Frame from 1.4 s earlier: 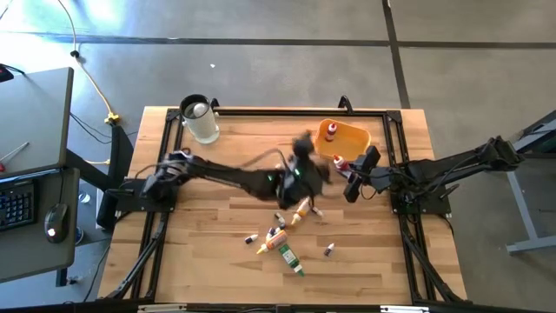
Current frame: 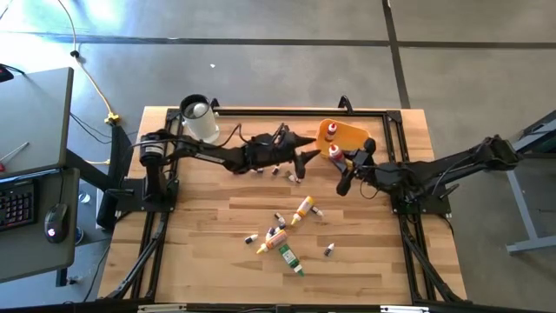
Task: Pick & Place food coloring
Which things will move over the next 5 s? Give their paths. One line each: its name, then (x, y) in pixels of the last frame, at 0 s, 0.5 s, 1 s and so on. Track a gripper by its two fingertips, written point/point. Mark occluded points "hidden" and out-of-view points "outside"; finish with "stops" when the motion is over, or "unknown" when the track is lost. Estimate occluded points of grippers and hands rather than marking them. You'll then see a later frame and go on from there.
red-capped coloring bottle: (336, 154) (333, 158) (330, 161) (327, 163) (324, 162) (324, 162) (321, 153) (323, 147) (325, 142) (326, 137) hidden
robot's left gripper: (316, 140)/(321, 150) (324, 153)/(323, 165) (329, 154)/(327, 168) (333, 156)/(332, 169) (332, 158)/(332, 165) (333, 156)/(332, 163) (329, 145)/(330, 151) (324, 130)/(327, 134) (331, 130)/(334, 135) (329, 130)/(332, 135) (325, 127)/(331, 134)
robot's right gripper: (329, 157)/(333, 151) (325, 163)/(327, 157) (322, 169)/(323, 162) (318, 169)/(320, 162) (317, 168)/(319, 161) (317, 167)/(319, 160) (322, 162)/(329, 152) (337, 163)/(343, 154) stops

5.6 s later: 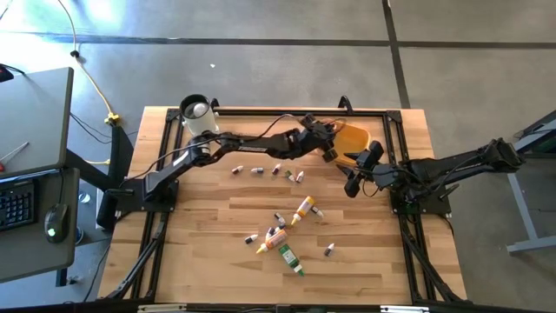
robot's left gripper: (329, 126)/(334, 135) (276, 116)/(280, 127) (248, 173)/(251, 184) (251, 220)/(252, 231) (249, 224)/(249, 236) (251, 221)/(251, 233) (253, 225)/(253, 237) (252, 230)/(251, 242) (251, 230)/(251, 242) (259, 232)/(260, 243) (269, 233)/(270, 244)

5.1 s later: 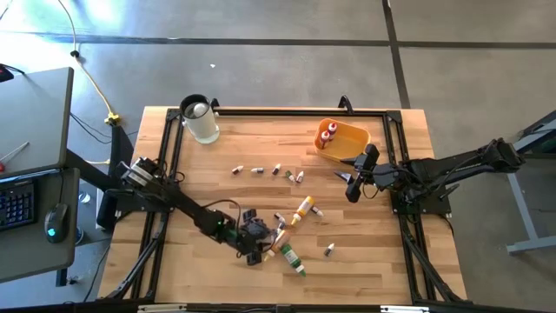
orange squeeze bottle: (277, 244) (277, 244) (278, 243) (277, 241) (276, 240) (277, 240) (277, 239) (278, 238) (281, 237) (286, 236) (289, 203)
robot's left gripper: (270, 232)/(271, 243) (270, 231)/(272, 242) (271, 230)/(273, 240) (275, 229)/(277, 239) (269, 242)/(271, 253) (267, 236)/(271, 246) (269, 234)/(272, 244) (270, 235)/(273, 245) (275, 239)/(276, 245) (277, 230)/(278, 236) (284, 198)/(282, 203)

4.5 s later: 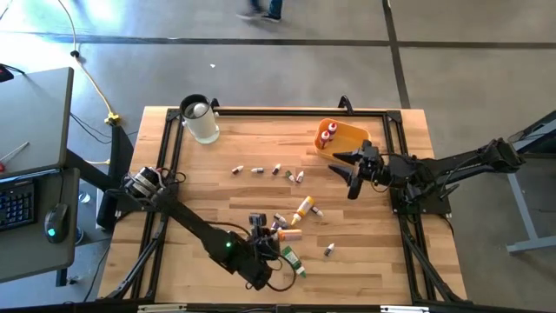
orange squeeze bottle: (286, 236) (289, 203) (291, 174) (293, 162) (300, 165) (304, 165) (305, 167) (305, 169) (306, 171) (315, 160) (325, 156)
robot's left gripper: (277, 230)/(278, 236) (284, 198)/(282, 203) (286, 162)/(283, 166) (287, 154)/(285, 158) (294, 157)/(292, 162) (302, 162)/(299, 167) (298, 161)/(295, 166) (298, 163)/(296, 168) (301, 162)/(298, 171) (288, 135)/(289, 145) (283, 138)/(287, 152)
robot's right gripper: (329, 165)/(333, 155) (328, 164)/(332, 155) (321, 182)/(322, 171) (320, 170)/(324, 159) (310, 170)/(314, 159) (303, 170)/(306, 159) (302, 175)/(305, 163) (303, 174)/(304, 168) (305, 177)/(307, 173) (315, 162)/(318, 158) (326, 158)/(329, 152)

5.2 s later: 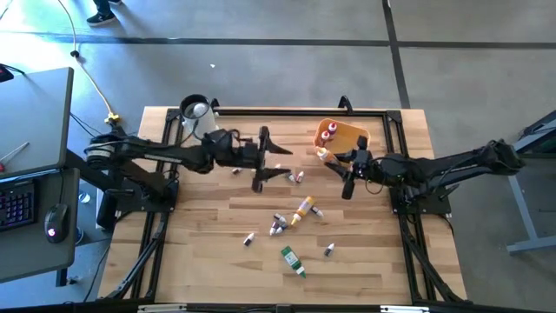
orange squeeze bottle: (328, 157) (311, 166) (308, 162) (307, 160) (307, 163) (306, 169) stops
robot's left gripper: (294, 156)/(292, 171) (298, 165)/(298, 179) (299, 157)/(298, 171) (302, 158)/(300, 172) (303, 156)/(302, 170) (303, 155)/(303, 170) (303, 156)/(303, 169) (307, 159)/(306, 172) (318, 164)/(317, 177) stops
robot's right gripper: (325, 163)/(327, 157) (307, 173)/(309, 167) (306, 167)/(308, 161) (301, 168)/(302, 162) (299, 169)/(300, 163) (299, 176)/(300, 170) stops

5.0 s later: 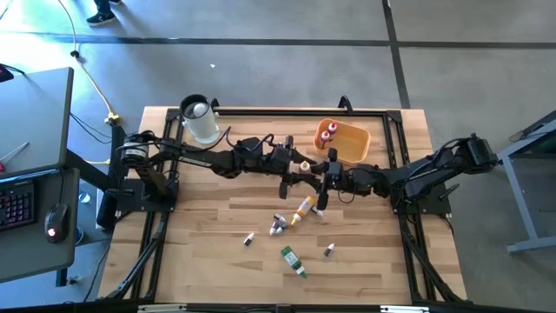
orange squeeze bottle: (305, 168) (305, 168) (305, 168) (305, 168) (305, 165) (303, 142) (324, 137) (318, 136) stops
robot's left gripper: (317, 165)/(316, 176) (316, 164)/(316, 176) (317, 165)/(316, 175) (317, 165)/(316, 173) (316, 160)/(317, 167) (312, 133)/(315, 140) (336, 128)/(339, 134) (328, 129)/(333, 134) (326, 127)/(330, 132) stops
robot's right gripper: (299, 175)/(300, 169) (299, 174)/(301, 168) (299, 174)/(300, 168) (299, 174)/(301, 168) (299, 176)/(302, 167) (329, 166)/(335, 157) (343, 160)/(349, 151) (343, 162)/(348, 154) (343, 162)/(348, 154) (343, 160)/(350, 152) (337, 157)/(344, 150)

